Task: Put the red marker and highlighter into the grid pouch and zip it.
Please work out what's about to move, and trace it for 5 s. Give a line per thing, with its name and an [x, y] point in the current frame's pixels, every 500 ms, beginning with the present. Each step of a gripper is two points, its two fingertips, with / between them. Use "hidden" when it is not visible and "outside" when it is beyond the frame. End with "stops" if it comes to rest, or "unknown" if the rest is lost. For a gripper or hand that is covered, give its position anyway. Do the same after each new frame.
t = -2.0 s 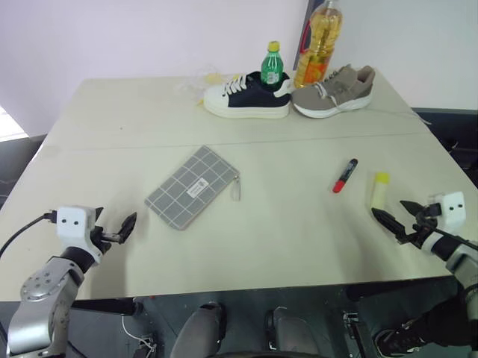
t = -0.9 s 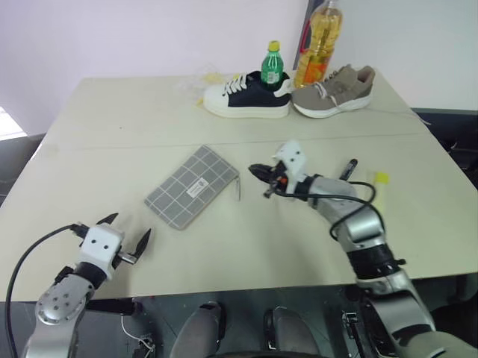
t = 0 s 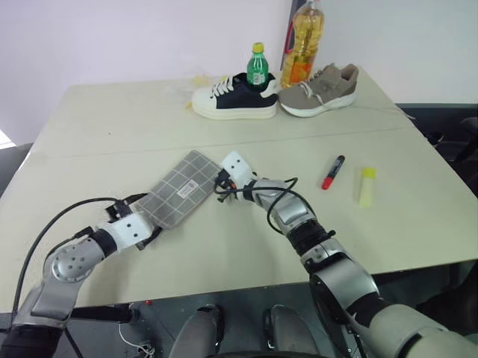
gray grid pouch: [180, 190] [179, 190] [188, 181] [208, 168] [216, 168] [228, 166] [256, 156] [252, 160] [252, 162] [249, 162] [247, 162]
black marker with red cap: [333, 172] [331, 172] [331, 172] [331, 172] hidden hidden hidden [339, 174] [341, 174] [318, 164] [295, 154]
left gripper: [148, 193]/[163, 226] [170, 194]/[174, 220] [182, 197]/[183, 202] [192, 179]/[195, 182] [201, 178]/[206, 181] [215, 175]/[219, 179] [239, 169]/[243, 174] [232, 174]/[235, 178] [232, 175]/[235, 179] [230, 173]/[233, 178] [228, 172]/[231, 177]
right gripper: [216, 180]/[219, 176] [214, 180]/[217, 176] [226, 170]/[233, 164] [250, 150]/[263, 141] [247, 155]/[254, 149] [240, 166]/[242, 163] [238, 176]/[240, 173] [305, 167]/[321, 146] [323, 164]/[349, 161] [314, 162]/[328, 158] [304, 160]/[307, 154]

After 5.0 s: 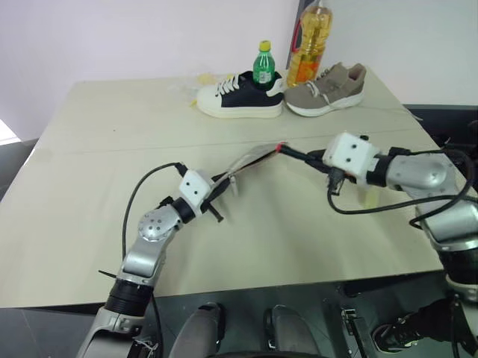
gray grid pouch: [247, 162] [251, 163] [257, 170] [260, 180] [264, 182] [267, 169] [269, 167] [268, 167] [272, 171] [279, 178] [270, 162]
black marker with red cap: [295, 154] [289, 166] [285, 170] [282, 179] [285, 178] [279, 166] [280, 167] [278, 166] [278, 168] hidden hidden
yellow highlighter: [371, 189] [374, 189] [373, 189] hidden [374, 189] [372, 188] [362, 182] [315, 157] [304, 172] [296, 183] hidden
left gripper: [228, 172]/[231, 177] [230, 175]/[233, 181] [235, 183]/[238, 189] [240, 190]/[242, 195] [241, 189]/[243, 195] [243, 177]/[246, 183] [245, 176]/[248, 182] [243, 175]/[246, 181] [248, 178]/[250, 183] [258, 183]/[259, 188] [248, 163]/[251, 168]
right gripper: [304, 160]/[307, 154] [298, 170]/[300, 164] [294, 172]/[294, 167] [274, 184]/[283, 174] [281, 183]/[283, 154] [358, 172]/[382, 156] [357, 186]/[375, 180] [321, 167]/[328, 153] [308, 179]/[310, 165] [294, 181]/[295, 162] [296, 152]/[304, 122]

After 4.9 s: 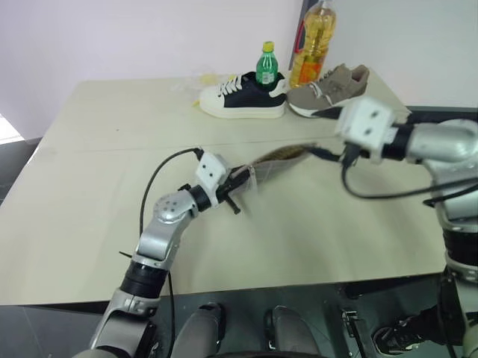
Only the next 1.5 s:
gray grid pouch: [270, 164] [268, 152] [267, 149] [263, 166]
left gripper: [247, 166]/[250, 171] [250, 154]/[254, 159] [251, 153]/[255, 157] [243, 165]/[247, 168]
right gripper: [304, 148]/[310, 114] [266, 171]/[280, 153] [260, 172]/[266, 168] [316, 139]/[319, 136]

